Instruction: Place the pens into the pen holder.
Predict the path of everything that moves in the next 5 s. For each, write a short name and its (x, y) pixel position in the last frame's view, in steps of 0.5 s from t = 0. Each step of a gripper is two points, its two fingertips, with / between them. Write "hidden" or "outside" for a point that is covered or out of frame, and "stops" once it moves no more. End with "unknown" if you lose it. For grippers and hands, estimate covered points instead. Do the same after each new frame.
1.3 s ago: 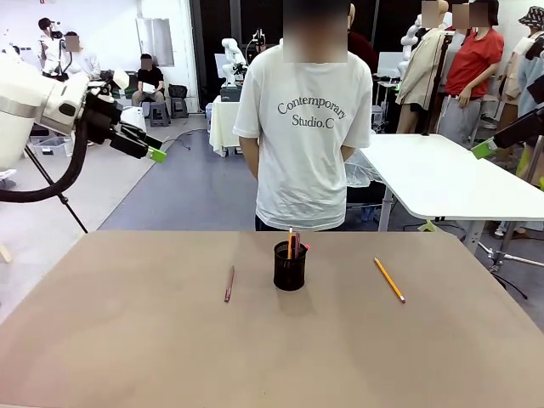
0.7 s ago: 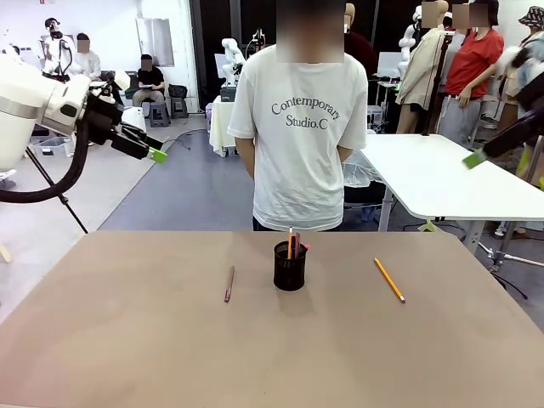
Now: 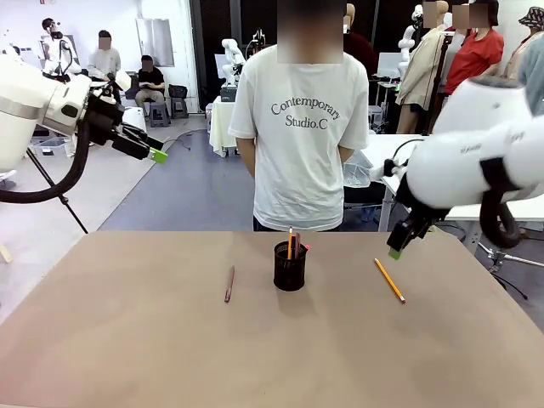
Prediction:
orange pencil: (390, 280) (390, 280) (390, 280) (390, 280) (390, 280) (390, 280) (390, 281) (388, 281) (387, 282) (379, 264) (365, 233)
robot's right gripper: (426, 237)/(401, 253) (420, 263)/(390, 274) (418, 261)/(388, 273) (420, 273)/(387, 280) (408, 267)/(376, 271) (407, 270)/(376, 271) (404, 270)/(376, 271) (397, 270)/(385, 271) (392, 272)/(390, 272) (388, 265)/(386, 264) (370, 230)/(368, 229)

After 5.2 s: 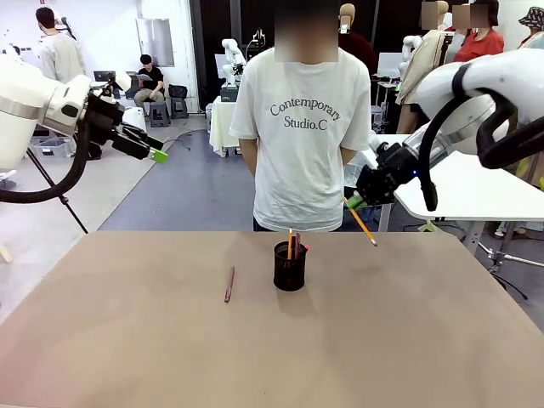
orange pencil: (360, 221) (355, 213) (350, 205) (328, 195) (301, 199) (291, 210) (290, 210) (291, 216) (288, 225) (288, 234) (293, 243)
robot's right gripper: (360, 211)/(359, 210) (352, 183)/(351, 182) (352, 184)/(352, 183) (338, 176)/(337, 175) (311, 182)/(311, 182) (300, 193)/(300, 194) (301, 194)/(300, 194) (301, 198)/(301, 199) (299, 210)/(299, 210) (298, 212)/(297, 212) (301, 212)/(298, 216)

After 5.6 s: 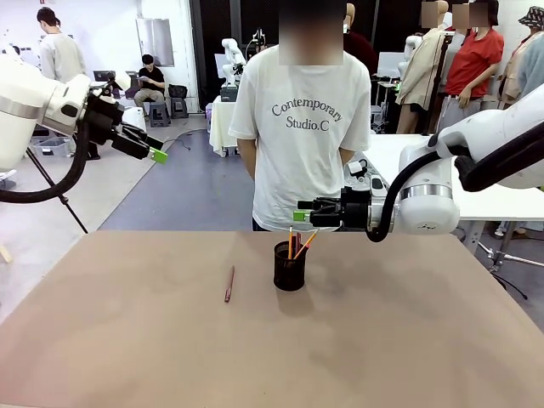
robot's left gripper: (171, 162)/(168, 150) (171, 162)/(168, 150) (171, 162)/(168, 150) (171, 162)/(168, 150) (171, 162)/(168, 150) (171, 162)/(168, 150) (171, 162)/(168, 150) (171, 162)/(168, 150) (182, 178)/(178, 170) (207, 219)/(197, 204) (217, 237)/(204, 219)
robot's right gripper: (308, 208)/(304, 216) (309, 212)/(310, 218) (345, 190)/(357, 192) (365, 175)/(376, 183) (383, 152)/(389, 165) (400, 148)/(404, 158) stops

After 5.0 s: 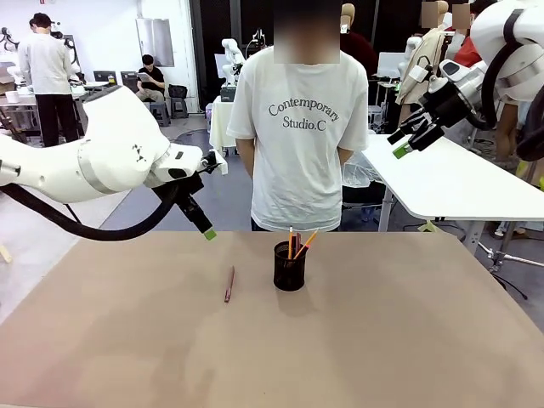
pink pen: (230, 284) (230, 284) (230, 284) (230, 284) (230, 284) (230, 284) (230, 284) (230, 284) (230, 284) (230, 284) (228, 273)
robot's left gripper: (217, 237)/(204, 219) (211, 241)/(196, 223) (221, 261)/(191, 250) (256, 268)/(224, 264) (251, 271)/(219, 268) (251, 272)/(219, 268) (250, 279)/(219, 278) (251, 277)/(225, 278) (243, 276)/(233, 277) (239, 277)/(236, 277) (237, 269)/(234, 270)

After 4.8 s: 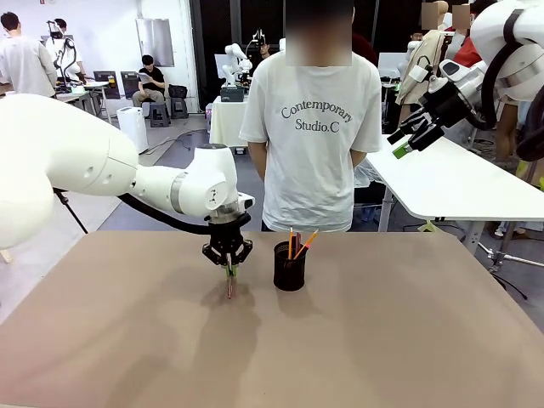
pink pen: (230, 280) (225, 262) (242, 244) (243, 243) (246, 238) (256, 208) (266, 183) (269, 179) (278, 179) (282, 193) (278, 216)
robot's left gripper: (240, 276)/(236, 276) (234, 257)/(231, 257) (252, 236)/(249, 237) (254, 236)/(251, 238) (256, 233)/(253, 235) (268, 194)/(267, 196) (273, 167)/(272, 168) (276, 167)/(275, 168) (281, 167)/(281, 168) (291, 178)/(291, 177) (283, 204)/(284, 203)

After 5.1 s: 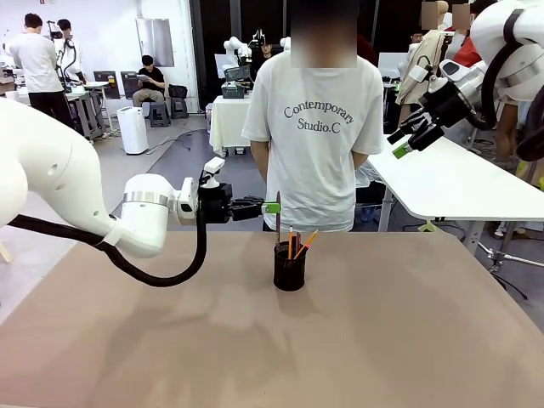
pink pen: (278, 220) (287, 224) (290, 225) (293, 248) (294, 258) stops
robot's left gripper: (283, 207)/(283, 206) (292, 213)/(293, 211) (295, 213)/(295, 211) (297, 215)/(297, 213) (292, 215)/(292, 208) (285, 209)/(286, 198) (285, 209)/(286, 198) (282, 211)/(283, 199) (250, 209)/(258, 196) (227, 205)/(239, 191) (207, 195)/(216, 183)

